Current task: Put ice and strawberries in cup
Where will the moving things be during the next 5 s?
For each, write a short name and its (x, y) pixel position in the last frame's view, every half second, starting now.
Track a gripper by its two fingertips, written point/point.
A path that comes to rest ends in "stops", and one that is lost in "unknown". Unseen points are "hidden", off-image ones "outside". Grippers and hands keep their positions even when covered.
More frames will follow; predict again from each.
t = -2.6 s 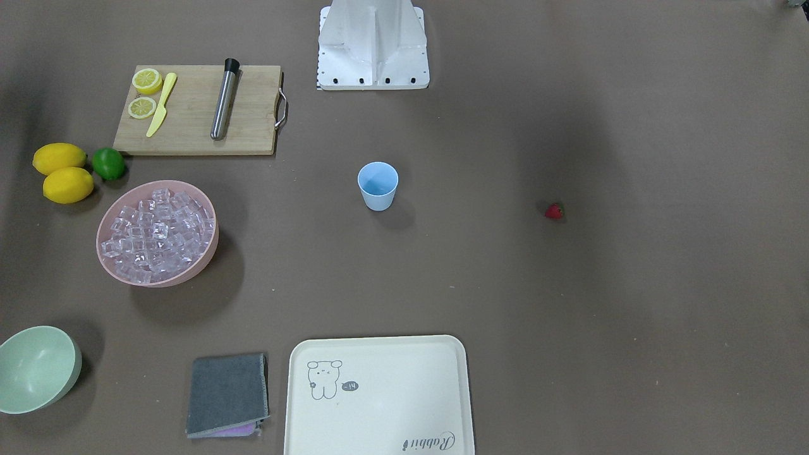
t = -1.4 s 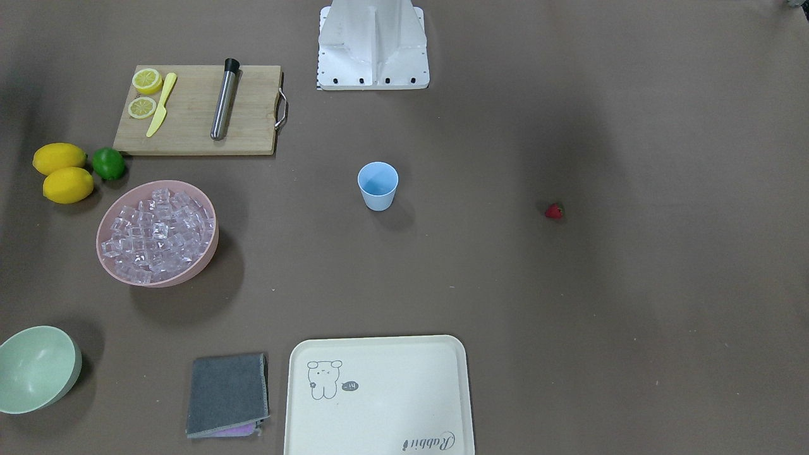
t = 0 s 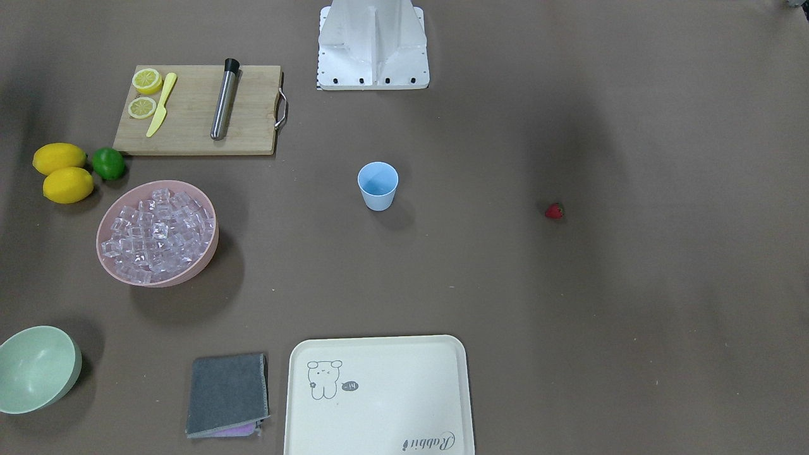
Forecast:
robot's right gripper: outside outside outside outside outside outside (52, 217)/outside (115, 222)/(63, 224) (150, 233)/(94, 233) stops

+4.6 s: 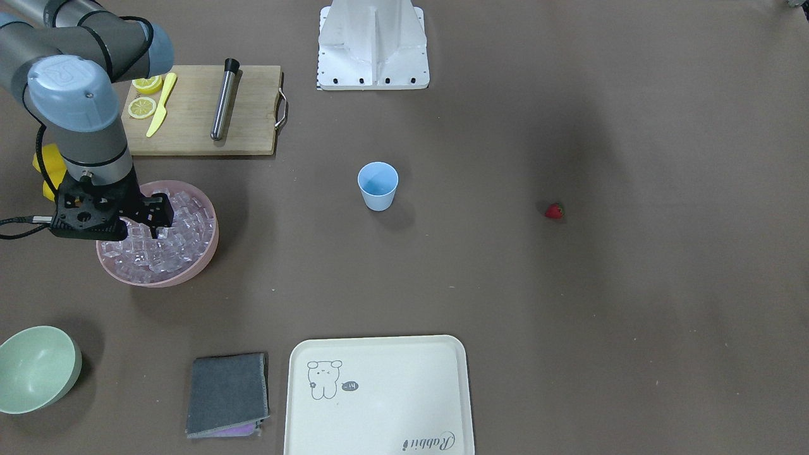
robot's right gripper: (154, 234)/(97, 229) (155, 234)/(97, 228) (160, 239)/(103, 233) (158, 241)/(106, 235) (154, 244)/(102, 238) (150, 244)/(105, 239) (145, 244)/(104, 240) (142, 244)/(102, 239) (136, 245)/(104, 241) (125, 244)/(110, 243) (124, 244)/(109, 242)

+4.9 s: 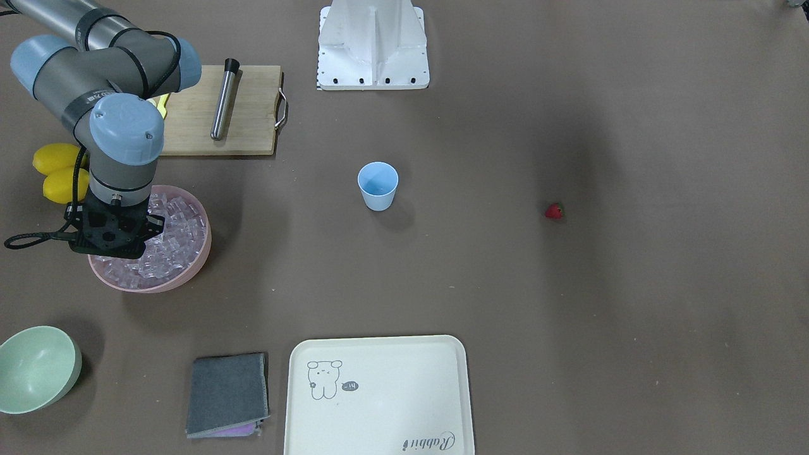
clear ice cube: hidden hidden hidden (293, 173) (320, 169) (356, 164) (374, 171) (376, 189) stops
robot's right gripper: (122, 245)/(107, 243) (144, 239)/(129, 238) (209, 206)/(194, 206) (295, 171)/(282, 174) (349, 158)/(338, 162) (377, 159)/(366, 163) (381, 168)/(370, 171) (400, 160)/(364, 171) (361, 169)/(310, 178) (269, 182)/(215, 188) (231, 189)/(178, 200)

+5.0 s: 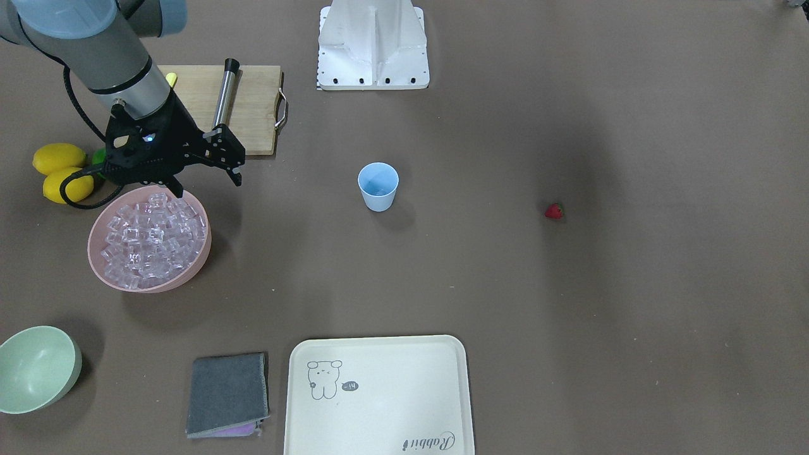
robot's right gripper: (227, 192)/(173, 204) (186, 218)/(133, 237) (175, 244)/(126, 265) (182, 239)/(136, 258) (183, 230)/(139, 248) (189, 226)/(147, 243) (192, 227)/(152, 243) (189, 234)/(147, 250) (187, 238)/(146, 254) (184, 241)/(152, 253) (179, 241)/(166, 246)

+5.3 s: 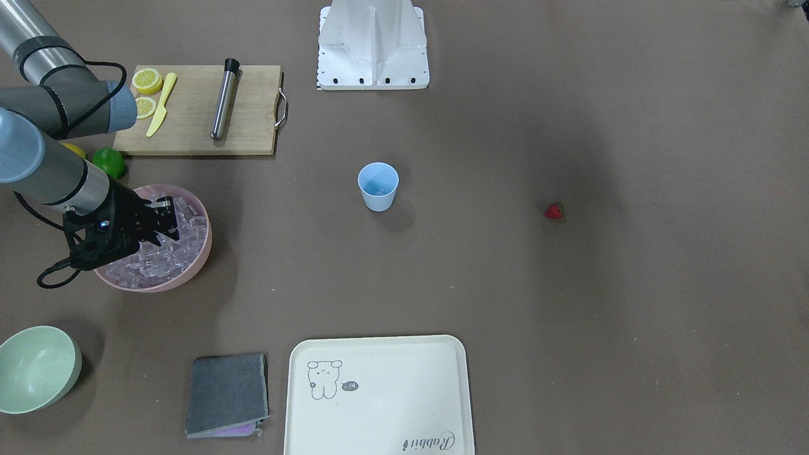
clear ice cube: (167, 241) (208, 222) (251, 204) (298, 187) (346, 170) (372, 166) (378, 172) (377, 182) stops
robot's right gripper: (177, 236)/(164, 241) (201, 219)/(187, 224) (279, 198)/(266, 203) (340, 178)/(326, 182) (367, 168)/(354, 171) (382, 166)/(369, 170) (386, 173)/(373, 176) (392, 177)/(357, 184) (359, 181)/(312, 192) (282, 190)/(235, 206) (200, 198)/(151, 216)

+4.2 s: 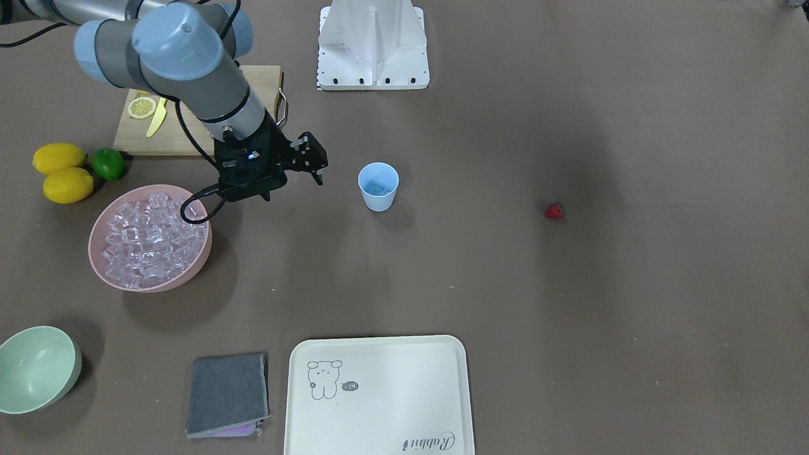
robot's right gripper: (321, 184)/(273, 198) (245, 193)/(197, 211) (175, 204)/(125, 220) (166, 218)/(121, 230) (178, 234)/(134, 246) (176, 233)/(132, 245) (181, 228)/(138, 240) (184, 226)/(148, 236) (182, 226)/(148, 235) (180, 227)/(148, 235) (173, 227)/(156, 231)

